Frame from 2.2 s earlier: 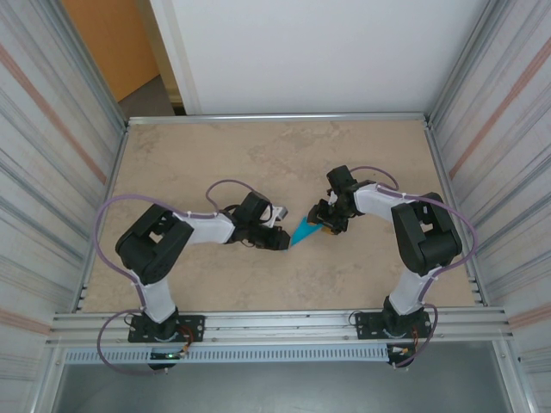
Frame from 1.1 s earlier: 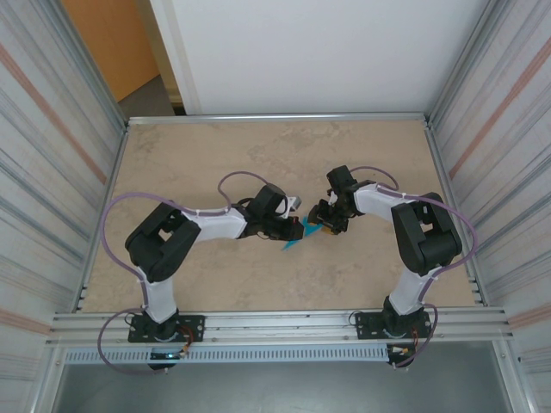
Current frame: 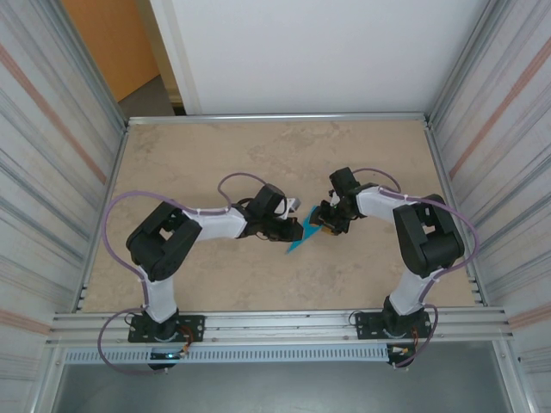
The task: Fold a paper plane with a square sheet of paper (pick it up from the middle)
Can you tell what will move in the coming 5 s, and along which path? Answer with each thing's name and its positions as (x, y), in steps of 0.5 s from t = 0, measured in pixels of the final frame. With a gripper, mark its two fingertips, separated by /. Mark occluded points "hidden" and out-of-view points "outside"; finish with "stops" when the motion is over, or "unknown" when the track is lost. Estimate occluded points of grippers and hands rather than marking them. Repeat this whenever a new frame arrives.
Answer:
robot's left gripper: (302, 237)/(303, 238) (300, 241)/(301, 241) (300, 243)/(301, 243) (299, 243)/(301, 243) (299, 244)/(300, 244) (300, 249)/(301, 249) (299, 249)/(300, 250) (297, 249)/(298, 249) (295, 248)/(296, 248) (292, 242)/(298, 243) (289, 246)/(298, 248)

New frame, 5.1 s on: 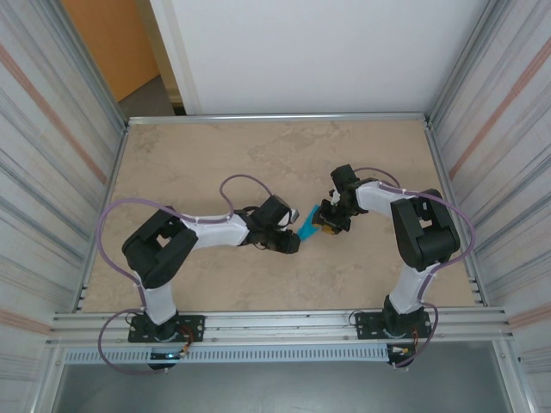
robot's left gripper: (290, 246)/(297, 248) (290, 246)/(293, 247) (290, 246)/(293, 247) (290, 246)/(293, 247) (290, 246)/(293, 247) (290, 246)/(293, 247) (290, 246)/(293, 247) (289, 246)/(293, 247) (297, 236)/(300, 236) stops
robot's right gripper: (314, 228)/(322, 232) (314, 228)/(322, 232) (312, 224)/(322, 229) (311, 217)/(321, 221) (299, 223)/(303, 224) (304, 222)/(307, 223) (305, 224)/(308, 225) (306, 225)/(309, 226) (305, 224)/(307, 225) stops

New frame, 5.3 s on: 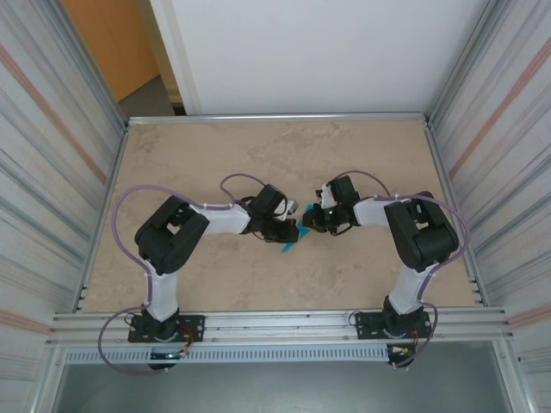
robot's left gripper: (298, 241)/(298, 241) (284, 253)/(285, 253) (282, 239)/(283, 239) (287, 243)/(287, 243) (284, 245)/(285, 245) (285, 243)/(286, 243) (292, 236)/(293, 236) (292, 236)/(292, 236) (292, 237)/(292, 236) (291, 237)/(292, 237) (287, 224)/(293, 223)
robot's right gripper: (302, 224)/(303, 225) (301, 225)/(303, 225) (291, 229)/(293, 230) (291, 229)/(293, 230) (298, 217)/(300, 218) (298, 218)/(300, 218) (297, 217)/(300, 218) (298, 226)/(299, 226) (300, 224)/(301, 225) (320, 207)/(320, 208) (324, 189)/(332, 193)

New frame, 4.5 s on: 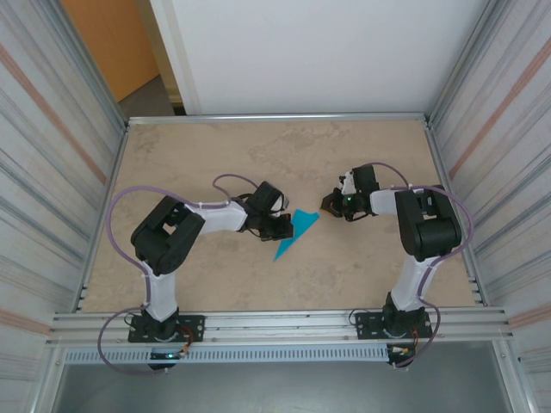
blue paper plane: (294, 229) (294, 229) (294, 229) (294, 229) (294, 229) (294, 229) (279, 223) (263, 217) (259, 218) (265, 221) (266, 220)
robot's left gripper: (291, 237)/(292, 237) (286, 220)/(293, 218) (227, 226)/(251, 219) (218, 228)/(242, 223) (218, 229)/(242, 223) (219, 230)/(243, 224) (220, 227)/(243, 219) (214, 221)/(233, 208) (224, 223)/(236, 214) (245, 222)/(253, 218) (253, 222)/(257, 220)
robot's right gripper: (320, 207)/(321, 207) (323, 189)/(332, 193) (298, 212)/(316, 217) (289, 220)/(304, 225) (296, 224)/(307, 229) (300, 228)/(306, 231) (305, 227)/(305, 227) (267, 200)/(268, 200) (271, 216)/(272, 216) stops

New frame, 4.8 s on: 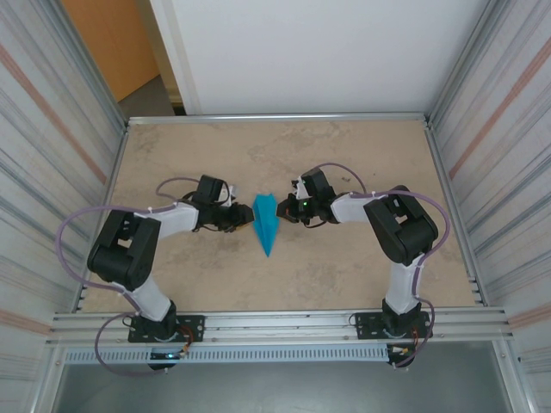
blue paper plane: (266, 220) (265, 221) (265, 221) (264, 221) (264, 221) (264, 221) (264, 221) (266, 220) (269, 216) (270, 182) (271, 182)
robot's left gripper: (249, 223)/(255, 220) (255, 219)/(256, 219) (249, 220)/(250, 220) (246, 221)/(252, 219) (260, 232)/(266, 230) (266, 235)/(275, 233) (264, 237)/(275, 236) (266, 236)/(273, 235) (268, 228)/(270, 228) (268, 195)/(270, 195) (266, 193)/(272, 193)
robot's right gripper: (275, 214)/(276, 214) (277, 213)/(277, 214) (279, 212)/(280, 213) (279, 216)/(279, 216) (279, 216)/(279, 216) (279, 216)/(279, 216) (279, 216)/(279, 216) (278, 215)/(279, 216) (293, 202)/(303, 208) (315, 198)/(329, 206) (319, 199)/(333, 207)

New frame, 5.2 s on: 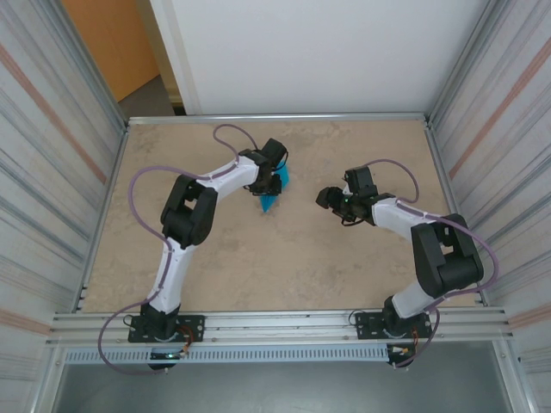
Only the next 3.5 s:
robot's left gripper: (265, 193)/(272, 193) (264, 188)/(275, 187) (261, 184)/(272, 182) (251, 164)/(270, 161) (188, 191)/(219, 187) (151, 211)/(183, 204) (154, 209)/(184, 206) (168, 195)/(196, 195)
robot's right gripper: (320, 200)/(333, 208) (319, 202)/(333, 210) (320, 198)/(334, 206) (337, 178)/(354, 187) (384, 174)/(414, 187) (399, 199)/(428, 213) (382, 189)/(410, 197) (370, 188)/(398, 192)

